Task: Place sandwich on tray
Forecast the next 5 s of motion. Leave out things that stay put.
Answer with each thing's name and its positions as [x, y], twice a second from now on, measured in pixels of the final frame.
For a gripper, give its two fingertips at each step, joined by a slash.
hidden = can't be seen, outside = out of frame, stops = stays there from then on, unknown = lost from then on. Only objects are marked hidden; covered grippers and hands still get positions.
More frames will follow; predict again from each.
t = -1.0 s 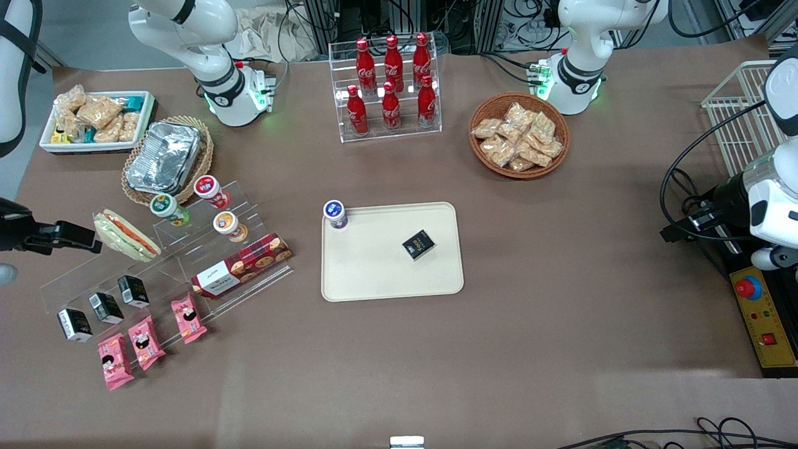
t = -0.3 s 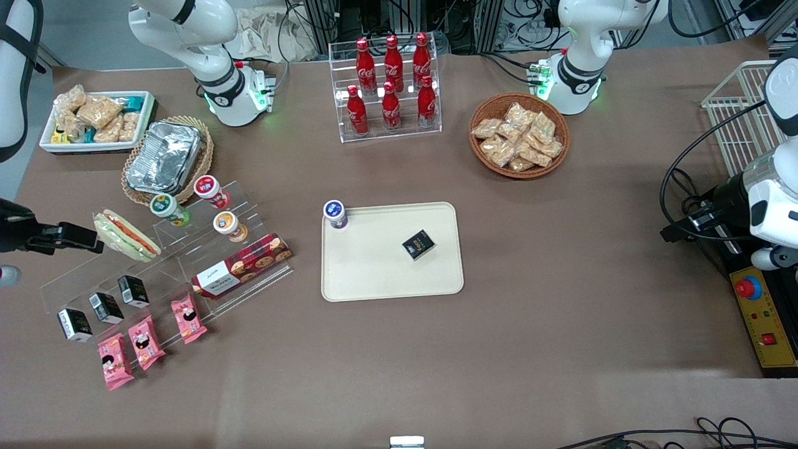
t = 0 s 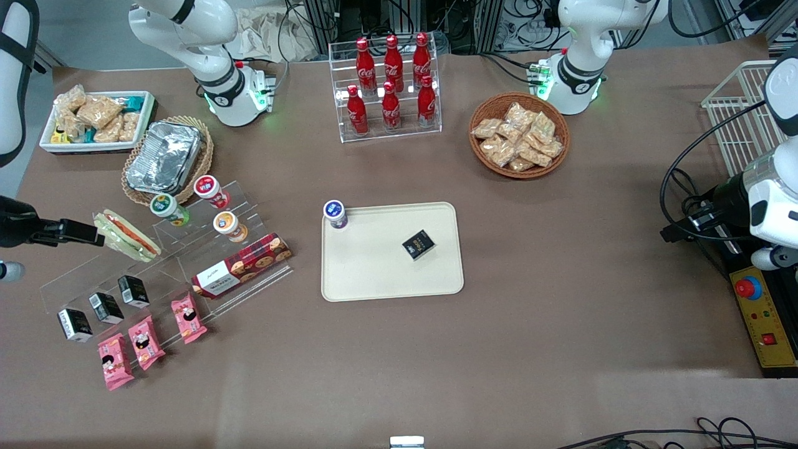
wrapped triangular sandwich: [127, 236] [127, 236] [127, 236] [127, 236] [127, 237] [128, 239] [123, 243] [111, 248] [99, 254] [173, 256] [260, 258]
left gripper: [104, 242]/[100, 233] [104, 221]/[100, 211] [105, 217]/[106, 208] [108, 219]/[116, 211] [111, 225]/[126, 214] [108, 237]/[126, 220] [101, 246]/[119, 226] [89, 250]/[103, 234] [77, 254]/[87, 241] [155, 257]/[163, 245] [248, 261]/[255, 249]

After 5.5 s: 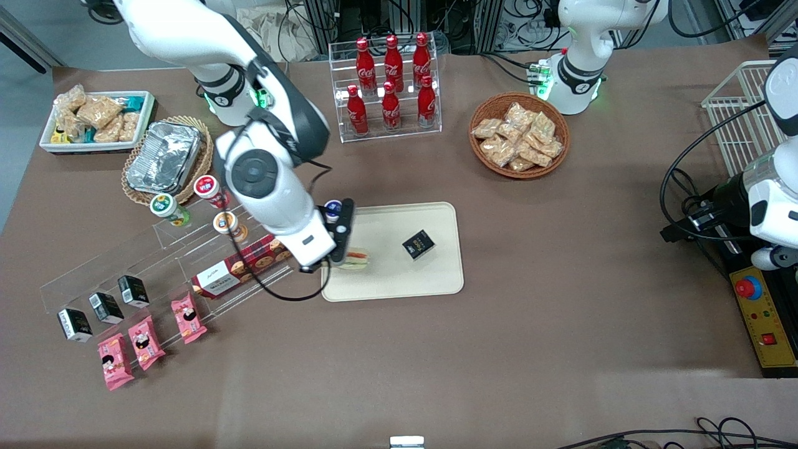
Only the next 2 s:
wrapped triangular sandwich: [348, 259] [380, 269] stops
left gripper: [342, 264]/[347, 253] [378, 273]/[384, 263] [389, 276]/[395, 266] [345, 276]/[358, 261] [308, 276]/[325, 257]

